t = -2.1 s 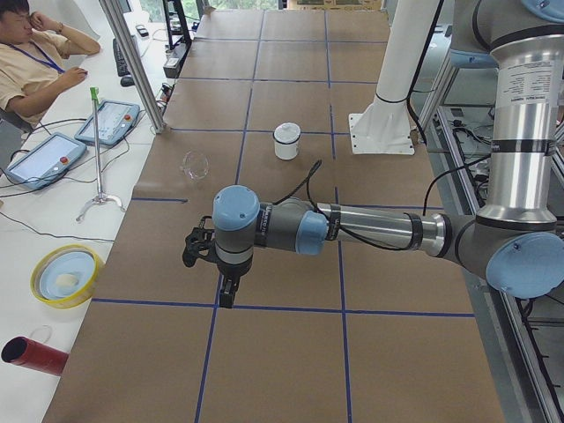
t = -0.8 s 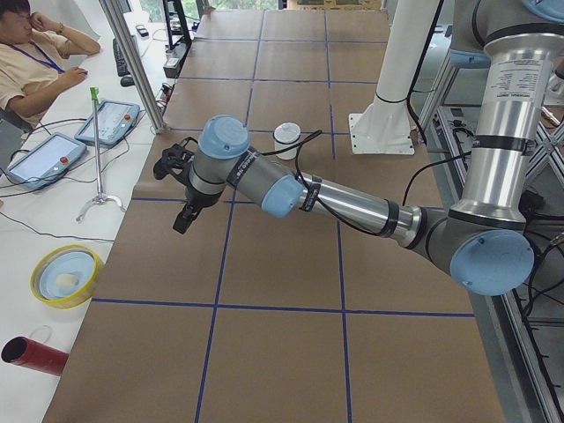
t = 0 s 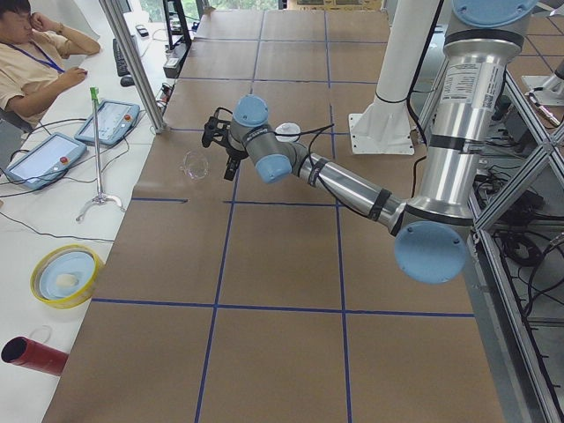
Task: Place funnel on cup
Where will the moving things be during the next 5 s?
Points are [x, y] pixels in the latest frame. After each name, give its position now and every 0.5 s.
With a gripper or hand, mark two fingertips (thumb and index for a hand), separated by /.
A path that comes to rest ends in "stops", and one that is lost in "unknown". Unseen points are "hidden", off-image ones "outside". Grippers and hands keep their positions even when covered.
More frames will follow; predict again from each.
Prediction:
white round lid: [286, 132] [286, 132] [286, 132] [286, 132] [286, 132] [286, 132] [286, 132] [287, 130] [287, 128] [285, 134] [282, 145]
human hand on the left: [81, 69]/[87, 73] [81, 69]/[87, 73] [81, 69]/[87, 73] [81, 69]/[87, 73] [81, 69]/[87, 73] [81, 69]/[87, 73] [80, 69]/[87, 73] [76, 67]/[82, 72] [72, 65]/[78, 71] [66, 56]/[72, 63] [55, 44]/[60, 50]
human hand on the right: [33, 25]/[29, 19] [33, 25]/[29, 19] [33, 25]/[29, 19] [31, 24]/[28, 19] [31, 24]/[27, 19] [31, 25]/[27, 20] [33, 27]/[29, 23] [50, 34]/[46, 33] [67, 41]/[64, 44] [72, 53]/[69, 58] [65, 59]/[63, 64]
robot's left gripper: [232, 173]/[239, 150] [259, 137]/[258, 118] [278, 135]/[276, 119] [286, 136]/[283, 121] [286, 135]/[283, 120] [286, 135]/[284, 121] [287, 134]/[285, 122] [288, 134]/[285, 122] [288, 130]/[287, 125] [282, 121]/[281, 116] [283, 142]/[284, 136]

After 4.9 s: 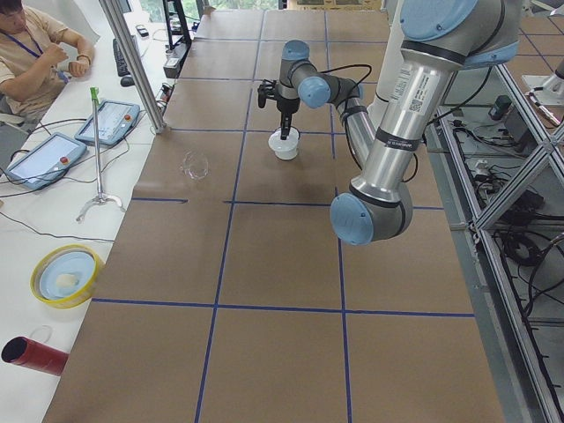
white round lid: [283, 141] [281, 160] [280, 174] stops
human hand on the left: [60, 46]/[67, 54] [38, 36]/[38, 37] [23, 30]/[16, 28] [21, 34]/[13, 32] [18, 37]/[9, 36] [16, 36]/[8, 35] [14, 35]/[6, 32] [16, 37]/[8, 34] stops
human hand on the right: [70, 63]/[68, 71] [49, 41]/[45, 41] [34, 26]/[30, 21] outside outside outside outside outside outside outside outside
robot's left gripper: [283, 135]/[283, 129] [280, 162]/[279, 156] [283, 176]/[282, 170] [283, 177]/[283, 169] [282, 169]/[281, 152] [260, 142]/[250, 123] [227, 146]/[212, 128] [207, 158]/[191, 142] [197, 167]/[181, 151] [192, 163]/[181, 152] [182, 153]/[181, 152]

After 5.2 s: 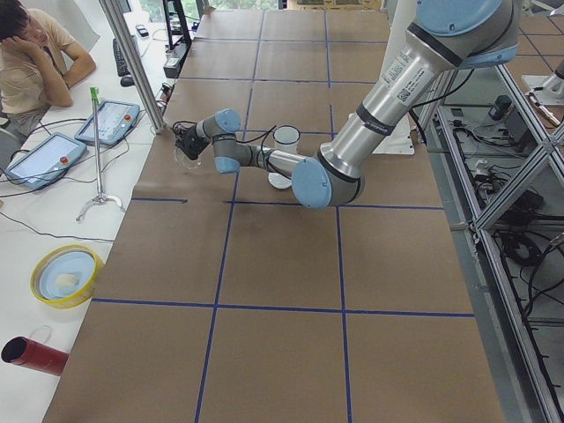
clear funnel: [187, 157] [210, 127] [233, 96] [257, 87] [274, 98] [285, 118] [286, 127] [286, 130] stops
robot's left gripper: [179, 144]/[178, 143] [190, 107]/[189, 106] [222, 82]/[221, 81] [261, 82]/[261, 81] [276, 100]/[276, 99] [280, 117]/[279, 117] [280, 124]/[280, 124] [281, 126]/[280, 125] [282, 128]/[280, 126] [280, 122]/[274, 108] [240, 143]/[243, 125]

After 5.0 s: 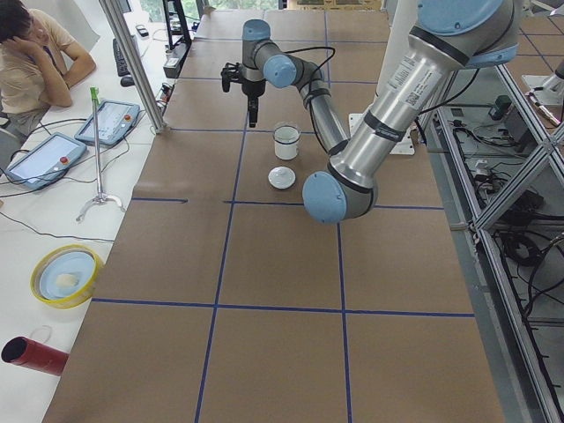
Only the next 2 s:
robot's left gripper: [237, 147]/[241, 128] [209, 229]/[222, 204] [249, 312]/[255, 279] [263, 318]/[266, 285] [260, 316]/[264, 283]

